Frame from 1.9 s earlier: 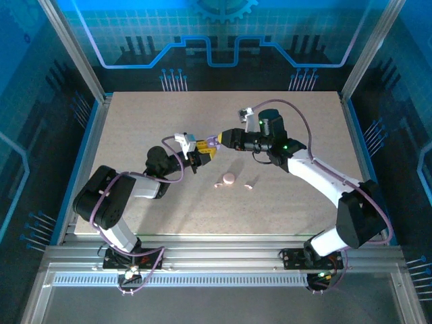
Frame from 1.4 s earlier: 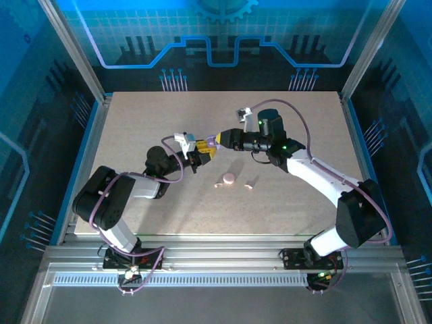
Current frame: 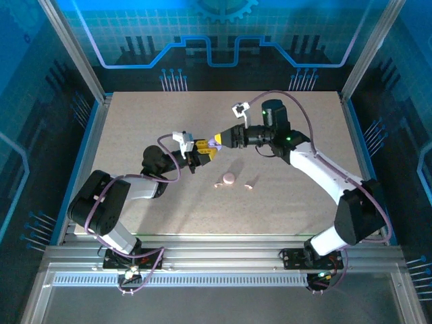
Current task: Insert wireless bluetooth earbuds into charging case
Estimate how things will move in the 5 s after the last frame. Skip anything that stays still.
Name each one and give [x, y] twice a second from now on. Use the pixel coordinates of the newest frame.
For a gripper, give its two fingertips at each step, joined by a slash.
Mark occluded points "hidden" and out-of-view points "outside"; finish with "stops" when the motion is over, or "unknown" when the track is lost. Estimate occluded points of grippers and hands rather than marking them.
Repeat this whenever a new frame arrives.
purple charging case: [215, 144] [216, 144] [215, 145] [215, 146] [216, 148] [230, 151] [255, 157] [269, 166] [275, 167] stops
robot's left gripper: [215, 145]/[216, 148] [216, 144]/[217, 147] [216, 146]/[217, 149] [216, 146]/[217, 150] [216, 148]/[217, 151] [212, 140]/[217, 153] [207, 140]/[214, 151] [201, 143]/[211, 150] [201, 143]/[210, 150] [195, 143]/[205, 150] [181, 143]/[194, 147]
robot's right gripper: [216, 136]/[220, 135] [222, 144]/[227, 137] [218, 145]/[221, 134] [216, 145]/[217, 139] [217, 145]/[217, 142] [230, 145]/[231, 143] [263, 153]/[265, 153] [271, 162]/[273, 162] [274, 162]/[281, 163] [271, 158]/[283, 158] [231, 164]/[245, 164]

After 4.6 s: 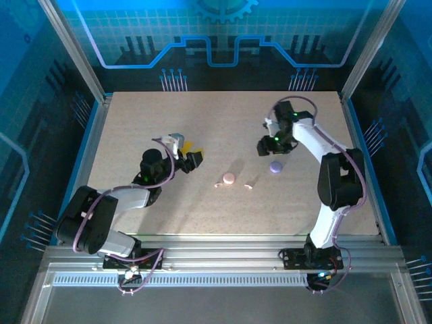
pink charging case: [229, 178] [229, 178] [229, 178] [230, 176] [228, 167] hidden hidden hidden hidden [206, 153] [207, 156]
robot's left gripper: [192, 144]/[203, 150] [180, 143]/[193, 147] [179, 145]/[192, 149] [178, 147]/[191, 150] [186, 146]/[196, 153] [202, 152]/[209, 163] [202, 151]/[208, 162] [202, 151]/[207, 159] [204, 153]/[206, 157] [206, 154]/[208, 158] [208, 157]/[209, 161]
robot's right gripper: [262, 154]/[275, 154] [227, 169]/[241, 169] [223, 175]/[237, 175] [225, 177]/[235, 177] [225, 164]/[235, 165] [214, 148]/[221, 150] [203, 147]/[209, 148] [202, 151]/[208, 152] [202, 150]/[209, 151] [212, 152]/[221, 143] [217, 156]/[219, 143]

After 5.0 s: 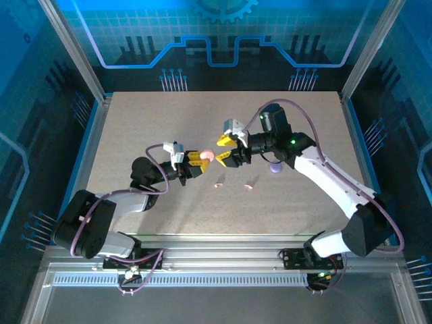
robot's left gripper: [208, 157]/[209, 160] [207, 156]/[208, 160] [208, 157]/[209, 161] [206, 152]/[210, 165] [207, 158]/[211, 172] [208, 161]/[211, 175] [209, 164]/[211, 171] [209, 165]/[210, 169] stops
robot's right gripper: [217, 156]/[219, 143] [213, 157]/[212, 148] [210, 156]/[210, 151] [217, 158]/[217, 155] [221, 159]/[222, 156] [215, 163]/[214, 160] [211, 164]/[211, 161] [211, 168]/[209, 157] [210, 164]/[210, 152] [212, 158]/[212, 147] [213, 150]/[215, 138]

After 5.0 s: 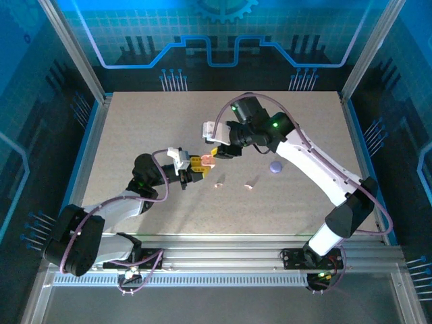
pink charging case: [208, 161] [195, 152] [179, 153] [171, 157] [171, 157] [172, 157] [178, 158] [188, 158] [196, 157] stops
robot's left gripper: [209, 163]/[210, 167] [196, 155]/[198, 158] [178, 157]/[181, 159] [172, 160]/[175, 162] [172, 160]/[175, 162] [172, 160]/[175, 162] [178, 162]/[181, 164] [189, 160]/[192, 162] [200, 159]/[202, 162] stops
robot's right gripper: [214, 150]/[215, 138] [219, 149]/[227, 142] [221, 175]/[226, 168] [217, 188]/[217, 178] [217, 186]/[216, 180] [217, 185]/[217, 182] [219, 164]/[220, 161] [216, 154]/[217, 152] [207, 150]/[208, 148] [199, 148]/[200, 146] [199, 148]/[200, 146]

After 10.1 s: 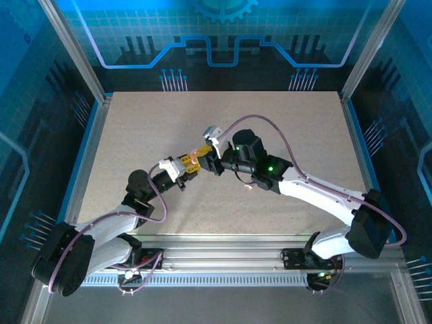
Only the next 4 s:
robot's right gripper: [197, 154]/[200, 150] [195, 156]/[201, 150] [193, 156]/[202, 148] [195, 148]/[205, 141] [202, 147]/[212, 143] [210, 146]/[219, 146] [206, 151]/[214, 151] [203, 153]/[209, 153] [200, 154]/[206, 153]

